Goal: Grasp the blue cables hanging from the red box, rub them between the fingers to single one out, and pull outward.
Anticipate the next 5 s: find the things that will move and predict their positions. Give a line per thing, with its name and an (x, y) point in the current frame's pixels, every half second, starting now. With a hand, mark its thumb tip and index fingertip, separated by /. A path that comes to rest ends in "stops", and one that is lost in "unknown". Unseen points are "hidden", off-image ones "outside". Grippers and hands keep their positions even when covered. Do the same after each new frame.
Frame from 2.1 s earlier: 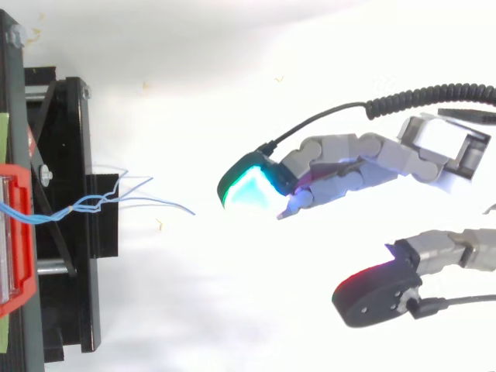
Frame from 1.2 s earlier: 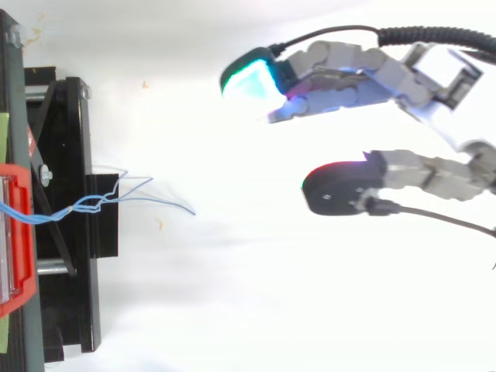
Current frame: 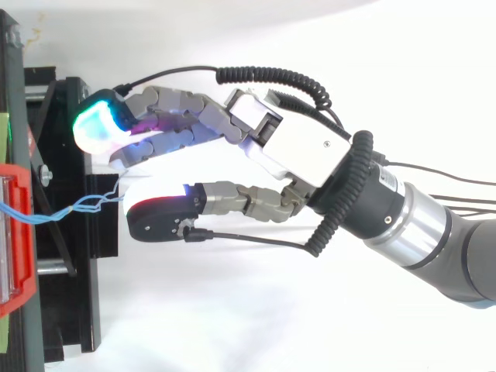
blue cables: (81, 206) (77, 215) (74, 226) (70, 244) (71, 255) (78, 259) (81, 260) (80, 260) (73, 259) (75, 261) (76, 267)
robot hand with glowing fingertip sensors: (129, 200)/(85, 146) (113, 228)/(65, 180) (99, 254)/(49, 215) (93, 274)/(52, 246) (92, 282)/(62, 259) (101, 291)/(75, 264) (116, 296)/(82, 264) (109, 301)/(66, 264) (91, 302)/(50, 266) (96, 311)/(71, 289) (92, 316)/(74, 297)

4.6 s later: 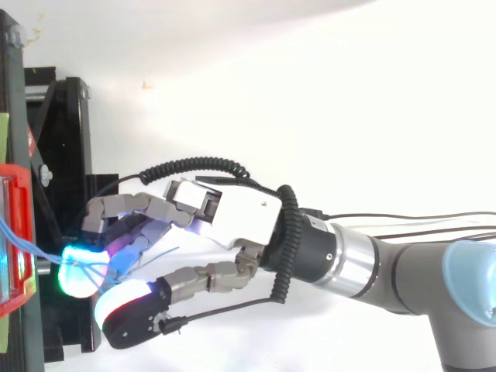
blue cables: (76, 261) (76, 268) (75, 275) (78, 279) (75, 267) (77, 274) (81, 284) (81, 278) (82, 272) (85, 266) (86, 257)
robot hand with glowing fingertip sensors: (98, 313)/(77, 295) (90, 317)/(73, 298) (82, 321)/(68, 301) (78, 313)/(71, 306) (71, 291)/(66, 300) (84, 301)/(79, 300) (100, 318)/(95, 301) (104, 314)/(106, 297) (105, 301)/(117, 294) (122, 297)/(134, 289) (132, 283)/(144, 277)

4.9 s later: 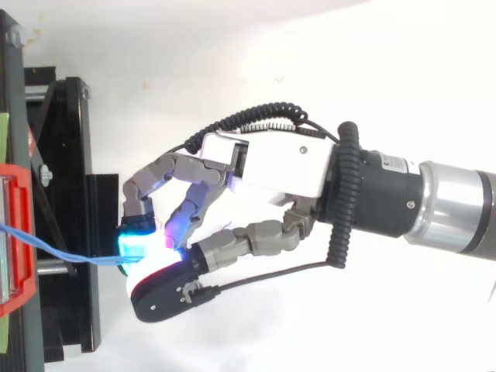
blue cables: (86, 258) (87, 250) (88, 246) (88, 247) (89, 241) (91, 242) (93, 249) (92, 253) stops
robot hand with glowing fingertip sensors: (129, 284)/(143, 279) (140, 276)/(152, 271) (148, 273)/(158, 266) (152, 277)/(159, 265) (149, 249)/(162, 258) (161, 262)/(169, 261) (176, 279)/(175, 267) (170, 269)/(173, 266) (161, 252)/(172, 264) (164, 260)/(175, 264) (167, 267)/(174, 264)

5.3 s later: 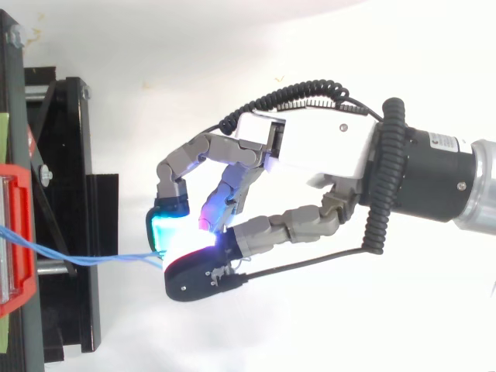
robot hand with glowing fingertip sensors: (165, 263)/(174, 264) (153, 226)/(173, 263) (171, 277)/(174, 266) (167, 269)/(174, 266) (163, 261)/(173, 265) (159, 253)/(173, 265) (166, 270)/(174, 266) (169, 275)/(173, 267) (166, 271)/(167, 266) (164, 276)/(166, 269) (162, 283)/(168, 273)

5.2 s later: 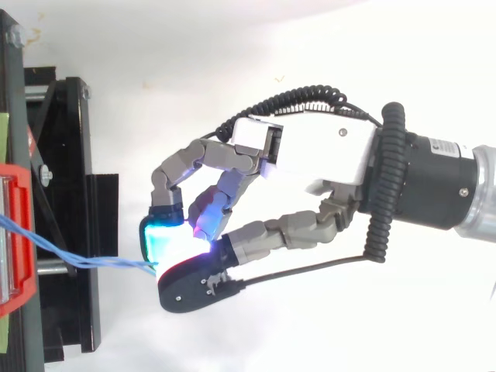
blue cables: (91, 261) (91, 261) (91, 261) (91, 260) (91, 259) (91, 258) (91, 257) (91, 255) (93, 253) (90, 249) (93, 229)
robot hand with glowing fingertip sensors: (159, 275)/(168, 273) (164, 287)/(167, 274) (171, 288)/(167, 275) (170, 285)/(165, 274) (168, 283)/(162, 272) (165, 282)/(165, 272) (162, 282)/(168, 273) (159, 282)/(171, 273) (177, 296)/(173, 277) (167, 282)/(157, 272) (161, 272)/(153, 265)

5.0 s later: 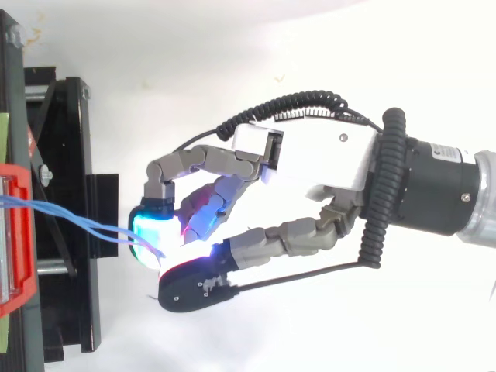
blue cables: (93, 229) (91, 258) (91, 259) (92, 260) (92, 259) (92, 247) (92, 239) (93, 239) (93, 238) (95, 237) (96, 235)
robot hand with glowing fingertip sensors: (161, 272)/(153, 265) (163, 287)/(168, 279) (164, 288)/(173, 281) (170, 290)/(172, 282) (173, 296)/(163, 283) (164, 280)/(155, 276) (161, 275)/(156, 272) (162, 278)/(160, 274) (162, 280)/(164, 275) (163, 278)/(169, 277) (164, 277)/(174, 279)

